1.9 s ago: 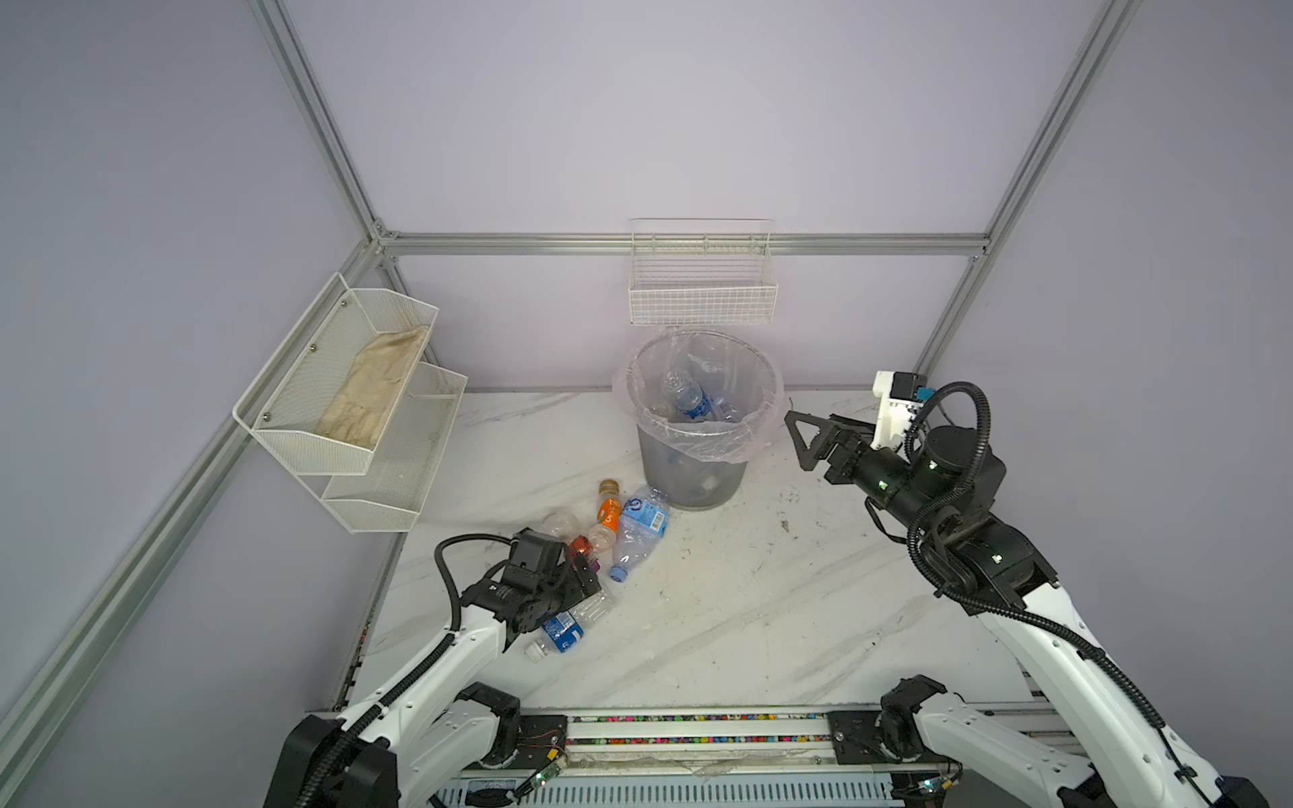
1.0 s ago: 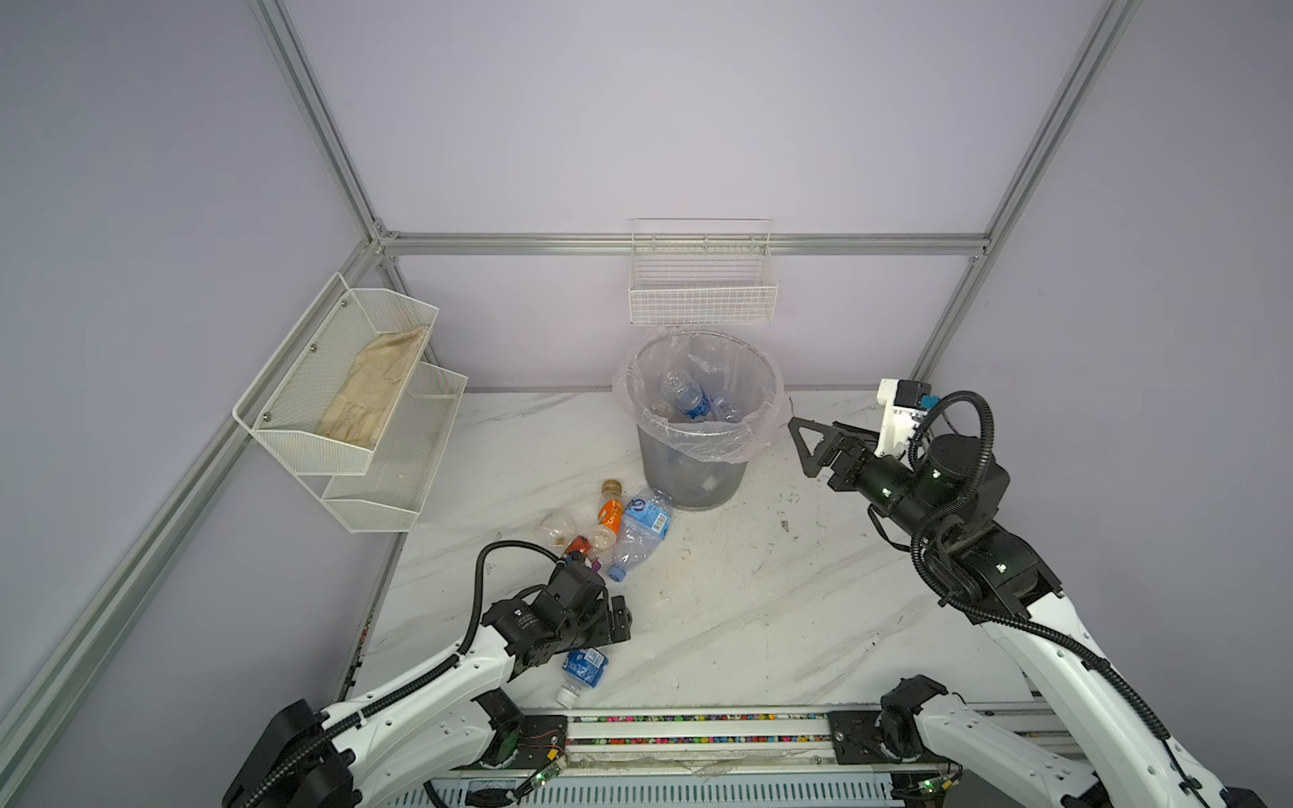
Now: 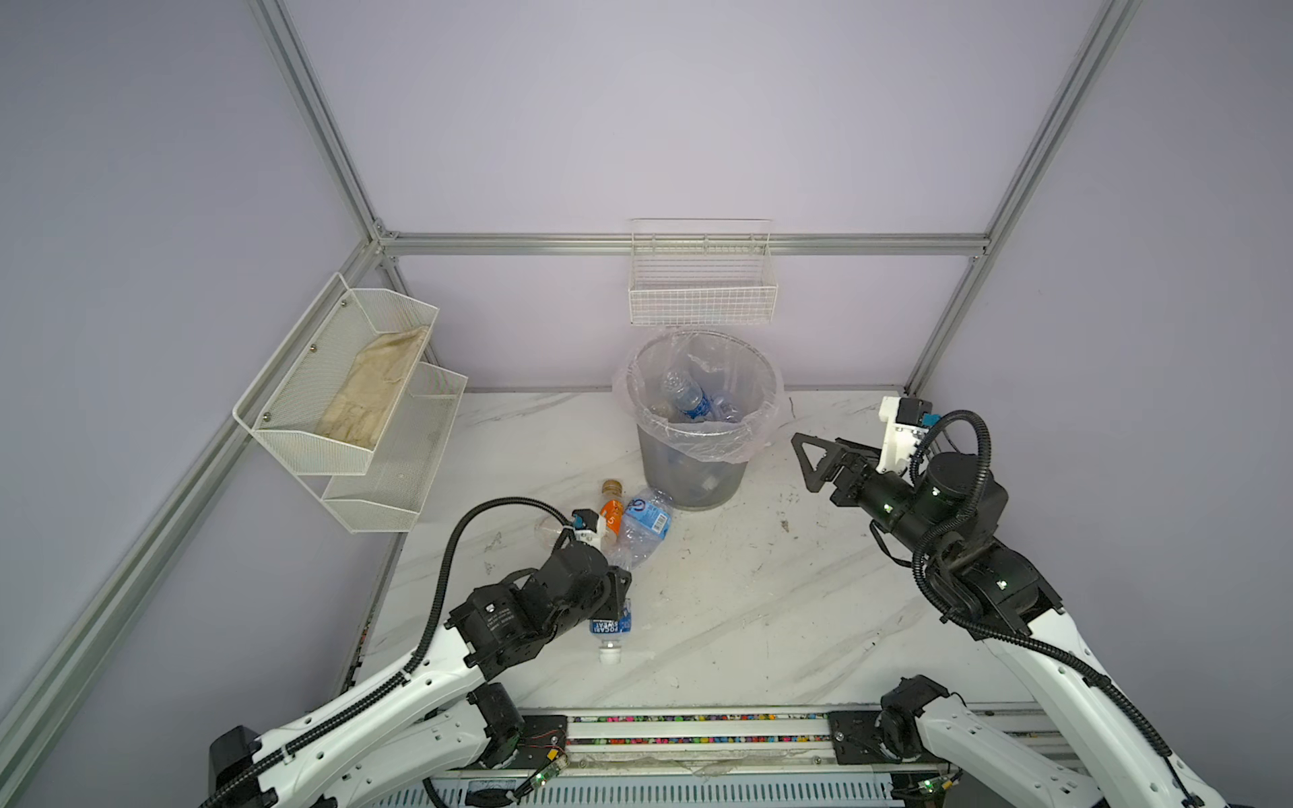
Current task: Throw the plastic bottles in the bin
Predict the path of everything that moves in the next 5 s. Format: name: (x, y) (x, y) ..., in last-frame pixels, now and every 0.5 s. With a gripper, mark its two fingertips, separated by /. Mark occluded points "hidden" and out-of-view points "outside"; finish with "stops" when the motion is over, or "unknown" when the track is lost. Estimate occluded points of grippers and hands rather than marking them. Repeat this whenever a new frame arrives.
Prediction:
small clear bottle with dark blue label: (610, 610) (604, 404) (653, 367) (702, 330) (704, 371) (695, 402) stops
robot's left gripper: (610, 578)/(628, 578) (599, 372)/(625, 382) (531, 264)/(566, 279) (666, 243)/(697, 258) (677, 330)/(732, 355) (549, 279)/(630, 308) (530, 419)/(596, 442) (534, 508)/(588, 516) (540, 550)/(585, 551) (539, 565)/(580, 563) (534, 572)/(574, 570)
robot's right gripper: (795, 437)/(834, 443) (797, 451)/(833, 456) (797, 460)/(836, 464) (796, 461)/(834, 465) (807, 458)/(845, 461) (798, 459)/(837, 462) (757, 497)/(792, 504) (710, 532)/(739, 540) (649, 536)/(686, 548) (620, 535)/(665, 553) (618, 539)/(654, 554)

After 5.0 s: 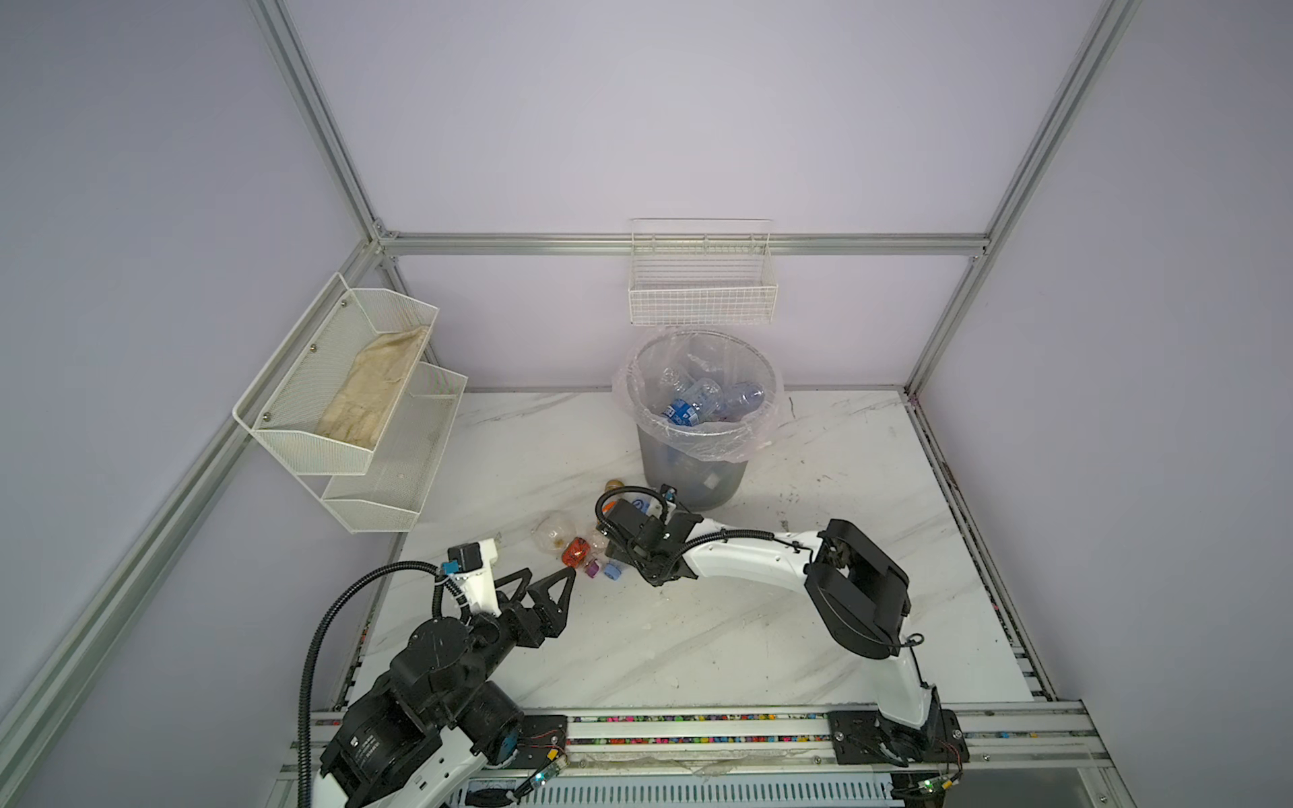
large clear bottle with light blue label: (634, 531) (638, 533) (661, 545) (665, 515) (664, 471) (647, 375) (683, 341) (699, 332) (695, 376) (693, 402) (693, 402)
robot's left gripper: (534, 572)/(574, 570) (534, 572)/(575, 570) (535, 572)/(577, 570) (544, 569)/(587, 566) (558, 558)/(602, 556) (566, 555)/(609, 552) (574, 553)/(618, 551) (582, 557)/(626, 557) (585, 558)/(630, 560) (580, 556)/(632, 554) (538, 547)/(584, 522)
robot's right gripper: (618, 539)/(654, 554) (614, 542)/(653, 557) (647, 556)/(670, 566) (658, 544)/(680, 553) (635, 518)/(659, 520) (624, 423)/(653, 421) (659, 393)/(688, 389) (692, 341)/(732, 342) (704, 343)/(768, 346) (711, 387)/(772, 389) (715, 436)/(772, 436)

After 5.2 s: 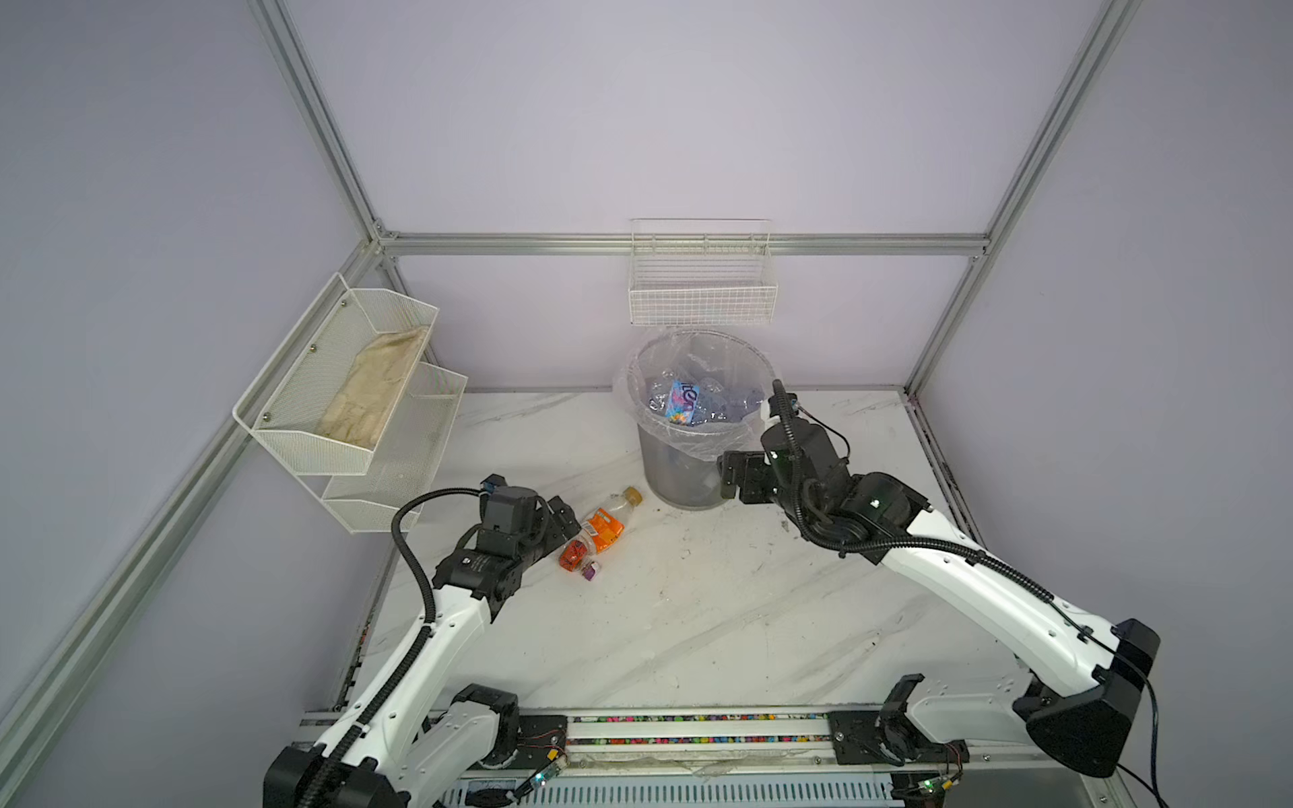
clear bottle with red label: (562, 545) (562, 545) (558, 545) (548, 532) (554, 468) (623, 384) (688, 348) (708, 341) (695, 380) stops
robot's left gripper: (530, 540)/(571, 511) (535, 553)/(570, 524) (540, 559)/(571, 534) (544, 552)/(564, 536) (545, 477)/(570, 467) (619, 397)/(650, 402) (666, 351)/(701, 364) (709, 335)/(742, 349) (693, 334)/(748, 350) (644, 306)/(714, 321) (573, 384)/(635, 387)
robot's right gripper: (719, 460)/(774, 460) (723, 483)/(776, 484) (723, 490)/(776, 492) (723, 491)/(775, 494) (722, 502)/(772, 505) (726, 505)/(776, 510) (730, 508)/(779, 514) (734, 509)/(783, 515) stops

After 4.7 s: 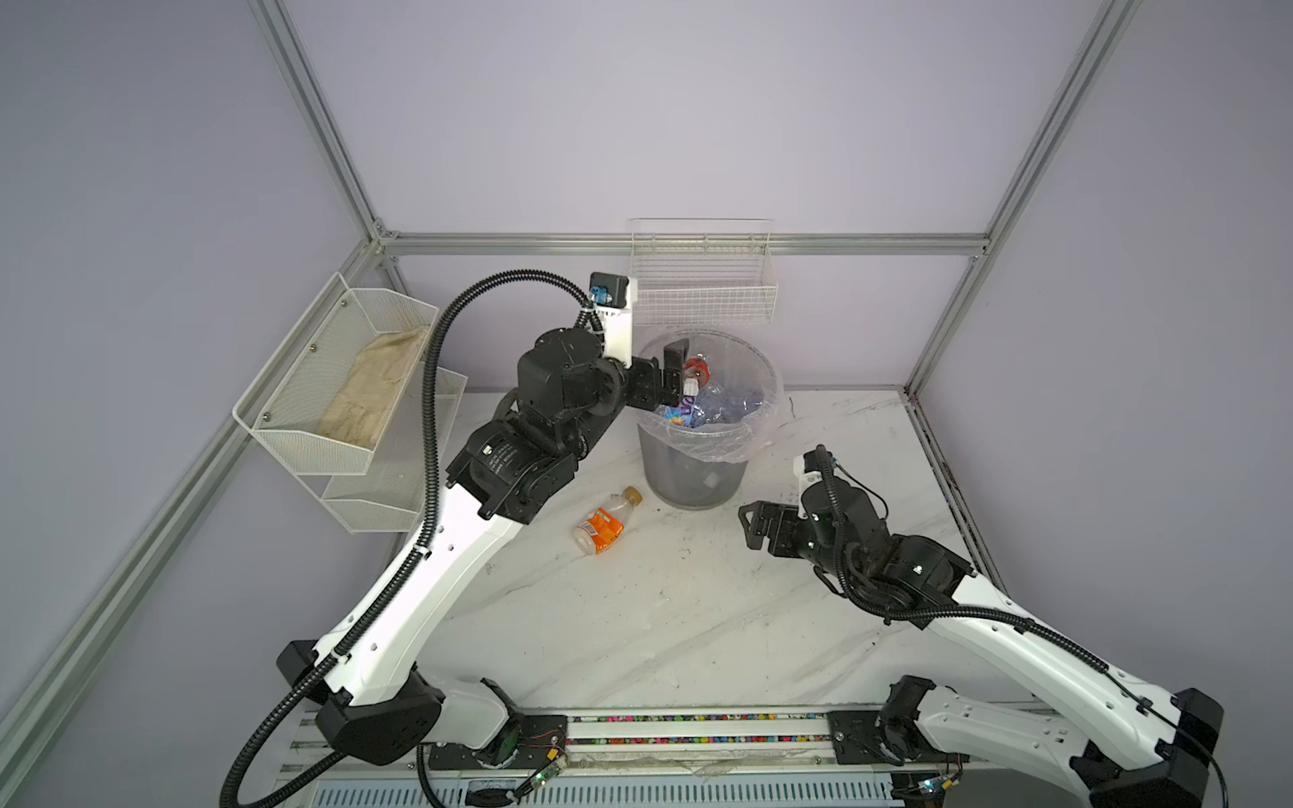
bottle with orange label: (606, 521) (606, 521) (606, 521) (606, 521) (609, 522) (625, 524) (638, 528) (646, 527) (647, 529) (640, 536) (642, 539)
robot's left gripper: (617, 328)/(686, 341) (558, 414)/(616, 411) (563, 489)/(611, 479) (582, 512)/(625, 500) (584, 524)/(626, 512) (585, 538)/(627, 529) (610, 539)/(641, 533) (632, 530)/(646, 527) (634, 532)/(645, 530) (623, 547)/(631, 546) (626, 553)/(632, 553)
robot's right gripper: (741, 511)/(790, 517) (741, 512)/(790, 518) (741, 515)/(790, 519) (738, 518)/(787, 521) (736, 518)/(785, 522) (735, 519)/(784, 523) (735, 522)/(784, 525) (738, 526)/(786, 528) (737, 531)/(786, 533) (733, 530)/(782, 533) (703, 553)/(741, 547)

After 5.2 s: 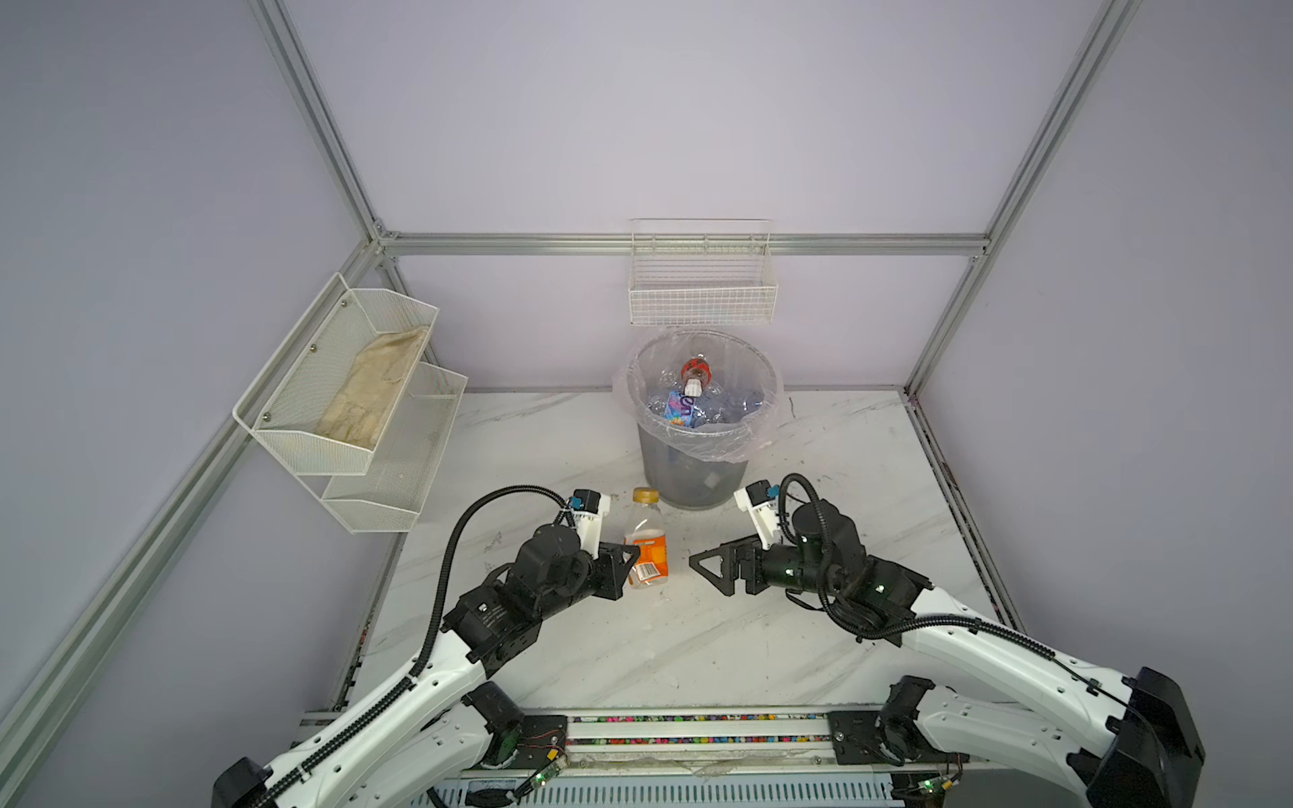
bottle with orange label: (646, 539) (657, 549) (662, 556) (666, 565) (718, 593) (800, 632) (811, 622) (816, 622) (814, 622) hidden (814, 606)
robot's left gripper: (631, 550)/(637, 551) (640, 559)/(645, 561) (649, 568)/(654, 571) (652, 570)/(664, 577) (661, 565)/(671, 575) (660, 598)/(687, 613) (747, 626)/(778, 666) (776, 631)/(817, 658) (788, 631)/(828, 651) (795, 642)/(820, 654) (790, 637)/(809, 647)
robot's right gripper: (692, 561)/(721, 550) (677, 558)/(698, 541) (665, 561)/(674, 548) (667, 556)/(671, 545) (665, 554)/(665, 552) (741, 509)/(783, 525) (816, 503)/(858, 542) (852, 531)/(891, 574) (846, 540)/(884, 582) stops

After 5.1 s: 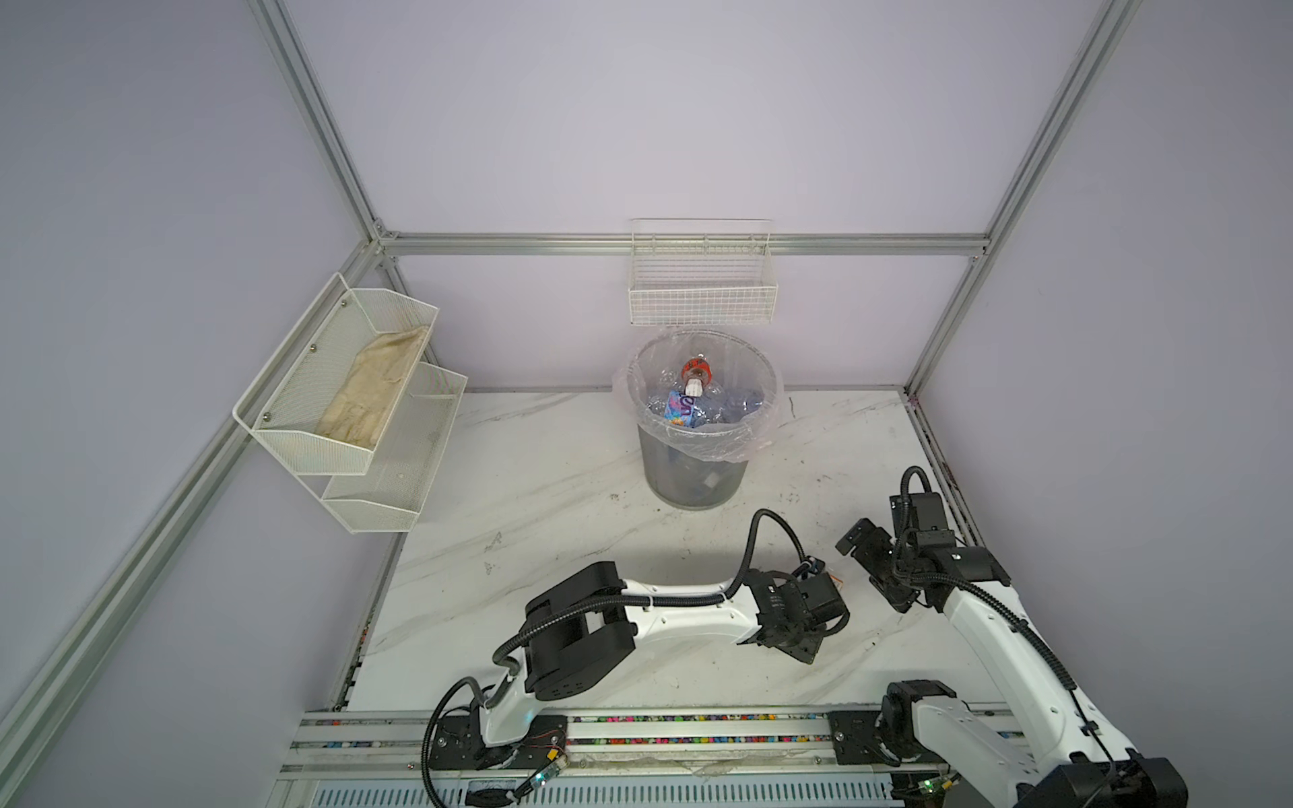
bottle with orange label: (814, 606) (800, 531) (758, 475) (745, 431) (727, 392) (709, 345) (721, 327) (735, 325) (717, 309) (697, 325) (699, 374)
robot's left gripper: (789, 631)/(809, 641) (770, 570)/(791, 580) (731, 511)/(754, 523) (710, 460)/(735, 474) (693, 438)/(719, 453) (677, 397)/(706, 412) (688, 378)/(717, 395) (695, 375)/(724, 392) (680, 362)/(708, 376) (673, 366)/(695, 373) (658, 374)/(717, 390)
robot's right gripper: (842, 542)/(881, 584) (846, 520)/(886, 558) (837, 512)/(874, 545) (829, 516)/(862, 544) stops

